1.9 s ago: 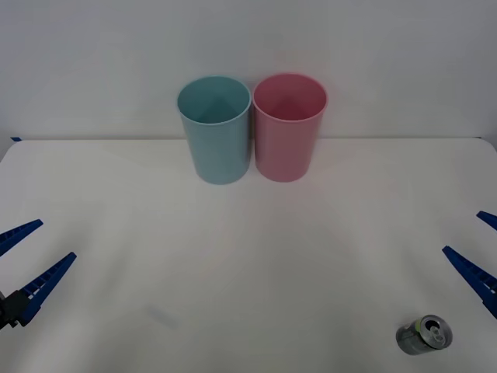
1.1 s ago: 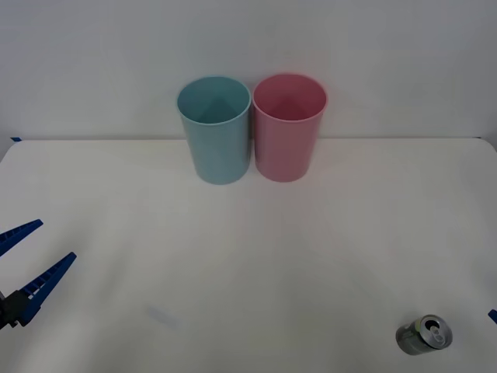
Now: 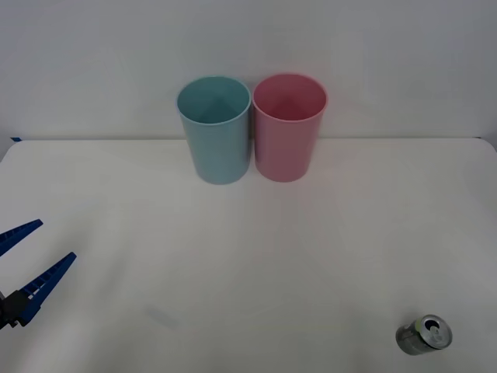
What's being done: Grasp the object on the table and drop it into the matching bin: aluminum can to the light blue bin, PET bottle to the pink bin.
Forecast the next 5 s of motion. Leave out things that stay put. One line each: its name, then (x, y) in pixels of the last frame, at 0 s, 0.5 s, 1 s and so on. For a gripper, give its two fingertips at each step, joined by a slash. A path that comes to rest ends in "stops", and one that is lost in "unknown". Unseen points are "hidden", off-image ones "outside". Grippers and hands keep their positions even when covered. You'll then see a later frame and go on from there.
black aluminum soda can: (424, 335) (424, 335) (424, 335) (424, 335) (424, 335) (424, 335) (423, 335) (421, 334) (423, 328) (430, 306) (429, 266)
robot's right gripper: outside outside outside/(495, 351) outside/(470, 345) (416, 367)/(445, 330) (394, 349)/(425, 315) (387, 342)/(418, 309) (400, 329)/(407, 321) (403, 323)/(405, 321) (411, 302)/(413, 299) (408, 260)/(410, 258)

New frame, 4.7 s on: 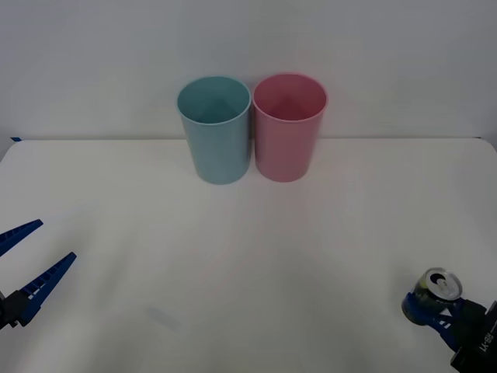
black aluminum soda can: (432, 296) (423, 251) (402, 201) (365, 149) (317, 108) (273, 74) (242, 50) (226, 40) hidden hidden hidden
robot's right gripper: (412, 290)/(414, 287) (401, 244)/(403, 241) (382, 198)/(383, 195) (344, 143)/(347, 141) (295, 104)/(297, 102) (256, 74)/(259, 73) (228, 46)/(231, 45) (212, 33)/(216, 32) (198, 38)/(218, 33) (188, 42)/(233, 31) (200, 63)/(245, 47)

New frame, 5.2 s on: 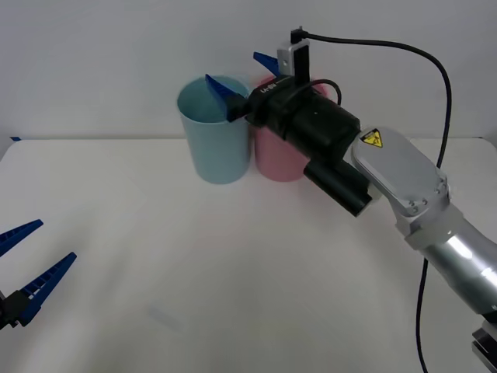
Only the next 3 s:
robot's right gripper: (211, 79)/(254, 59) (250, 126)/(287, 98) (303, 164)/(335, 126) (362, 202)/(389, 161) (415, 230)/(443, 193) (445, 245)/(472, 216) (458, 256)/(486, 228)

